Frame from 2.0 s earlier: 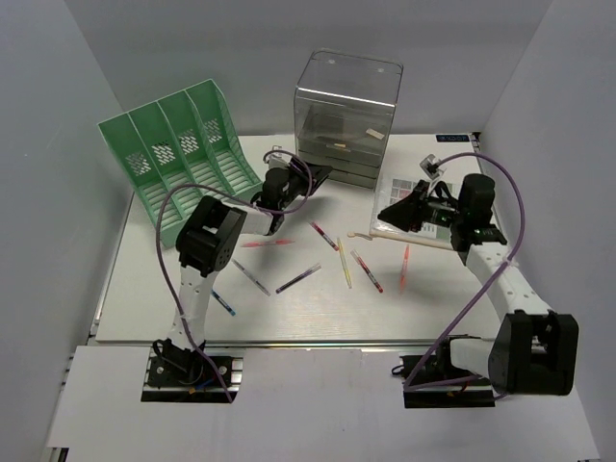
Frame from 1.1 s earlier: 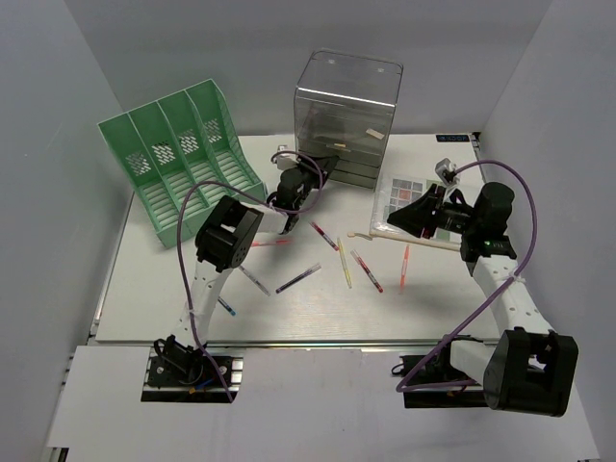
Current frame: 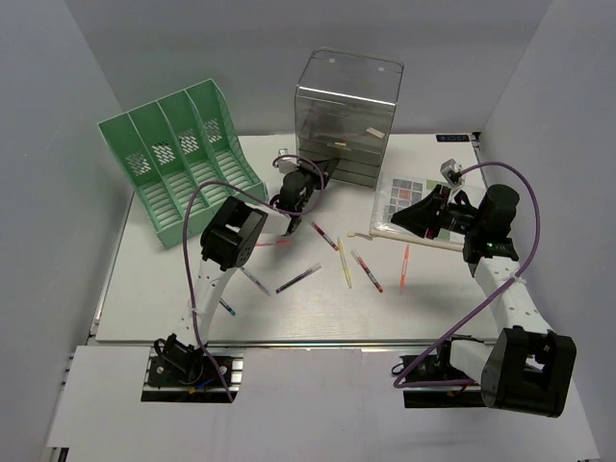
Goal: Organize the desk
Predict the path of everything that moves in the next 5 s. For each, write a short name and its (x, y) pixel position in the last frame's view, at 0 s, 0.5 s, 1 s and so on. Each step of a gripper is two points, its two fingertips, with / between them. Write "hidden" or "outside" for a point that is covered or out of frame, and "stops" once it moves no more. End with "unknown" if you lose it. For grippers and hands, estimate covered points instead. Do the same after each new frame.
orange highlighter: (404, 269) (404, 269) (404, 269) (404, 269) (404, 269) (404, 269) (404, 269) (409, 266) (383, 231) (352, 192) hidden
robot's left gripper: (336, 160)/(336, 159) (330, 173)/(330, 172) (327, 184)/(331, 174) (325, 191)/(331, 183) (273, 205)/(296, 213) (257, 217)/(285, 225) (252, 216)/(280, 223) stops
robot's right gripper: (392, 217)/(393, 214) (392, 218)/(393, 215) (390, 223)/(394, 215) (388, 222)/(393, 215) (392, 246)/(404, 238) (401, 261)/(416, 257) (401, 262)/(414, 261) (407, 261)/(411, 260) (395, 254)/(396, 253) (347, 190)/(347, 189) (319, 153)/(320, 152)

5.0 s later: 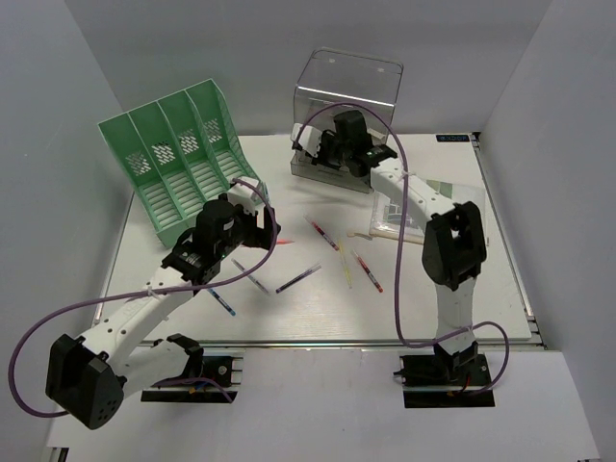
pale purple highlighter: (251, 277) (251, 277) (251, 277) (251, 277) (251, 277) (251, 277) (251, 278) (251, 270) (286, 206) (315, 160) (327, 156)
robot's left gripper: (250, 217)/(279, 226) (250, 217)/(279, 227) (257, 228)/(272, 228) (238, 259)/(257, 245) (244, 274)/(256, 262) (244, 280)/(254, 272) (247, 278)/(250, 275) (244, 270)/(246, 268) (283, 199)/(285, 198) (316, 158)/(317, 155) (320, 160)/(320, 157)
robot's right gripper: (319, 153)/(319, 152) (325, 156)/(328, 148) (343, 179)/(343, 179) (351, 243)/(356, 234) (359, 235)/(364, 226) (364, 230)/(370, 221) (367, 229)/(373, 220) (372, 225)/(378, 216) (375, 223)/(381, 216) (389, 212)/(396, 206) (397, 204)/(405, 200)

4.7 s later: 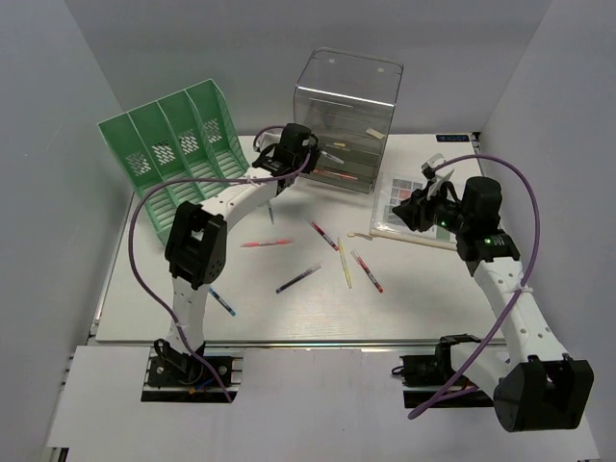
pale purple highlighter: (321, 152) (329, 159) (334, 163) hidden hidden hidden hidden hidden hidden hidden hidden
yellow highlighter: (344, 263) (344, 263) (344, 263) (344, 263) (344, 263) (344, 263) (344, 262) (343, 247) (340, 215) hidden hidden
red pen with clear cap: (322, 234) (322, 234) (322, 234) (322, 234) (322, 234) (322, 234) (315, 235) (299, 239) stops
robot's left gripper: (318, 153)/(319, 150) (320, 163)/(321, 159) (325, 162)/(326, 160) (291, 202)/(303, 194) (262, 216)/(285, 223) (257, 216)/(281, 225) (257, 217)/(280, 226) (256, 216)/(279, 225) (258, 221)/(280, 229) stops
robot's right gripper: (393, 207)/(400, 202) (399, 204)/(406, 199) (394, 210)/(402, 204) (360, 236)/(368, 227) (344, 259)/(355, 249) (342, 268)/(350, 261) (343, 262)/(343, 261) (345, 260)/(345, 260) (336, 184)/(336, 184) (334, 161)/(334, 161) (339, 158)/(340, 155)

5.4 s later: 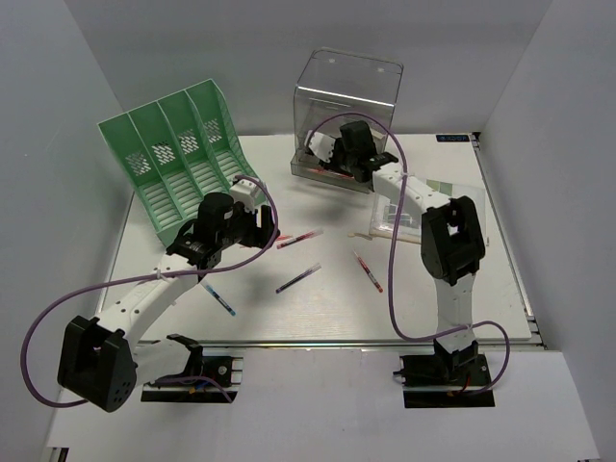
light blue highlighter: (269, 203) hidden hidden hidden hidden hidden hidden hidden hidden (300, 182) (315, 161)
robot's left gripper: (257, 225)/(279, 232) (271, 232)/(278, 233) (275, 210)/(292, 210) (273, 206)/(287, 204) (266, 206)/(279, 203) (264, 209)/(275, 206) (266, 210)/(273, 207) (269, 211)/(271, 210) (285, 210)/(287, 210) (296, 190)/(298, 188) (320, 169)/(321, 167)
robot's right gripper: (340, 163)/(344, 154) (347, 218)/(347, 218) (363, 224)/(363, 224) (371, 218)/(371, 218) (375, 216)/(375, 216) (377, 216)/(377, 216) (379, 215)/(379, 215) (382, 214)/(382, 214) (384, 213)/(384, 213) (388, 212)/(388, 212) (390, 212)/(390, 212)

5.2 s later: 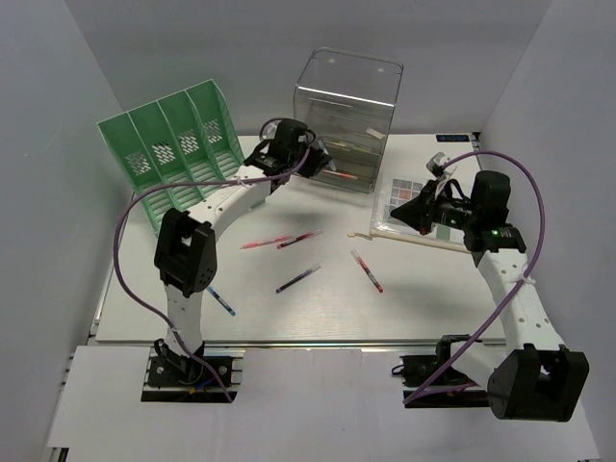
light blue highlighter: (323, 150) (328, 158) (340, 161) (353, 161) (353, 161) (353, 161) (353, 161) (353, 161) (353, 161) (353, 161) hidden
pink highlighter: (267, 243) (267, 243) (267, 243) (267, 243) (267, 243) (267, 243) (267, 243) (267, 243) (267, 243) (267, 243) (279, 221)
robot's left gripper: (328, 160)/(329, 158) (331, 165)/(332, 163) (333, 172)/(336, 164) (341, 167)/(342, 165) (272, 191)/(291, 189) (207, 216)/(214, 216) (190, 214)/(215, 214) stops
robot's right gripper: (391, 211)/(391, 211) (395, 210)/(395, 210) (397, 209)/(397, 209) (393, 217)/(395, 213) (353, 257)/(355, 239) (277, 236)/(279, 222) (249, 246)/(254, 231) (258, 252)/(263, 236) (266, 247)/(267, 238) (268, 244)/(268, 243) (271, 243)/(271, 242)

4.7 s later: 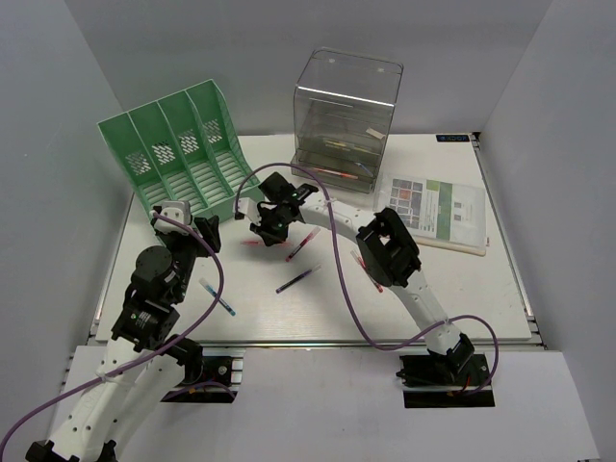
pink highlighter: (267, 243) (285, 210) (323, 168) (330, 170) hidden hidden hidden hidden hidden (340, 164) (340, 164)
robot's left gripper: (192, 214)/(217, 215) (192, 214)/(216, 216) (192, 215)/(217, 216) (192, 215)/(217, 216) (193, 215)/(217, 216) (193, 215)/(217, 216) (193, 215)/(218, 216) (194, 215)/(218, 216) (194, 215)/(219, 216) (215, 217)/(221, 218) (281, 212)/(296, 213)
robot's right gripper: (267, 244)/(267, 243) (278, 229)/(278, 227) (322, 168)/(322, 167) (336, 165)/(336, 164) (338, 166)/(342, 157) (328, 177)/(328, 177) (339, 190)/(339, 190) (351, 174)/(351, 174) (354, 167)/(354, 167) (343, 194)/(347, 186) (371, 213)/(371, 213)

